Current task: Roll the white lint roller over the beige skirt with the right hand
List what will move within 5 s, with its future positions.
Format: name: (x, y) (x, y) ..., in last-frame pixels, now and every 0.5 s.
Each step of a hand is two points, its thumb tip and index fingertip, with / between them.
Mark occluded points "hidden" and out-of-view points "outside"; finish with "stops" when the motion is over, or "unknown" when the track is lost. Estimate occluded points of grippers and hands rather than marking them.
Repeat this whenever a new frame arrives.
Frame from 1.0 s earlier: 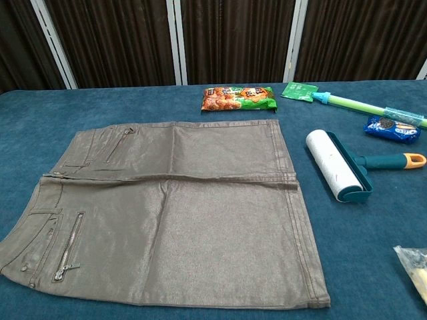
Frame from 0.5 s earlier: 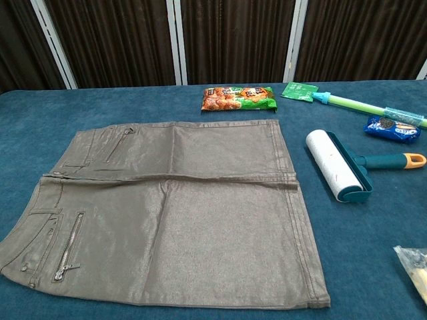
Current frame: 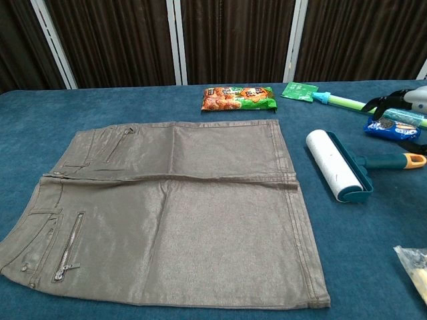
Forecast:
white lint roller with teal handle: (353, 165) (353, 165) (355, 165) (348, 151) (289, 149) (222, 177) (206, 211) (271, 174) (263, 184) (214, 229) (236, 211)
right robot hand: (399, 143)/(362, 111) (385, 171)/(349, 141) (382, 171)/(354, 149) (376, 155)/(358, 139) (322, 141)/(300, 128) (258, 152)/(230, 142) (231, 179)/(207, 173) (292, 149)/(273, 145) (283, 155)/(266, 132) (230, 195)/(211, 159) (255, 180)/(236, 144)

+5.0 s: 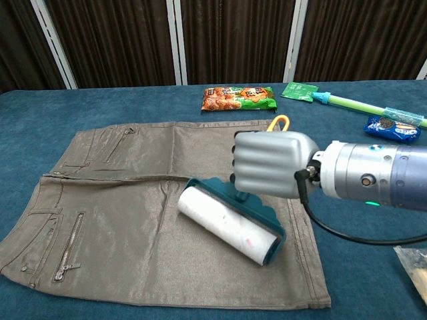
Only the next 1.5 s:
white lint roller with teal handle: (236, 211) (306, 165) (358, 153) (354, 161)
right robot hand: (255, 180)/(236, 144) (329, 143)/(310, 129) (387, 135)/(364, 125) (390, 137)/(353, 125)

